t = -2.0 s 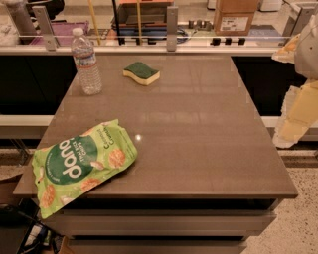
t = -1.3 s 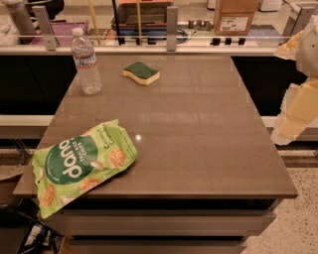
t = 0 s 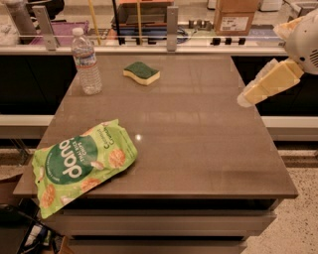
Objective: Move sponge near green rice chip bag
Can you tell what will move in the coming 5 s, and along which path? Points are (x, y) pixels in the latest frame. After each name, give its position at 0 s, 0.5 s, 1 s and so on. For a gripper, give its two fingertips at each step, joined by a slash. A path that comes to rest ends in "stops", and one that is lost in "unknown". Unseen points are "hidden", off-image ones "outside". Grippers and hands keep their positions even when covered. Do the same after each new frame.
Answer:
robot gripper with yellow fingers: (241, 101)/(275, 30) (225, 94)/(261, 32) (206, 87)/(247, 36) (195, 79)/(241, 34) (180, 76)/(226, 37) (170, 78)/(215, 43) (165, 79)/(208, 48) (157, 78)/(197, 49) (149, 76)/(187, 51) (142, 77)/(176, 51) (135, 78)/(168, 54)

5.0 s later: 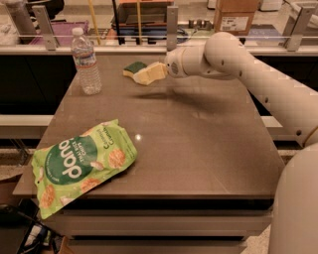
green and yellow sponge: (142, 73) (142, 73) (142, 73) (142, 73) (142, 73) (141, 73) (139, 73) (138, 73) (137, 73) (142, 71) (152, 71)
robot gripper with yellow fingers: (135, 78)/(168, 54) (132, 80)/(165, 56) (130, 81)/(163, 59) (129, 82)/(161, 60) (129, 82)/(159, 62) (130, 81)/(155, 64) (132, 78)/(148, 67) (131, 78)/(147, 67) (131, 78)/(147, 67) (136, 76)/(152, 65) (147, 77)/(162, 64)

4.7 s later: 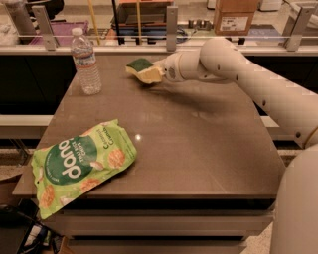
green and yellow sponge: (144, 70) (156, 71) (169, 72) (176, 81) (182, 90) (180, 106) (176, 124) (175, 136) (175, 140) (174, 141) (173, 142)
robot gripper with yellow fingers: (138, 75)/(154, 64) (152, 77)/(167, 65) (166, 79)/(180, 65) (174, 89)/(187, 73) (182, 98)/(194, 81) (179, 115)/(192, 96) (176, 134)/(188, 112) (175, 147)/(187, 123) (175, 151)/(186, 127) (174, 152)/(185, 127) (172, 153)/(184, 127)

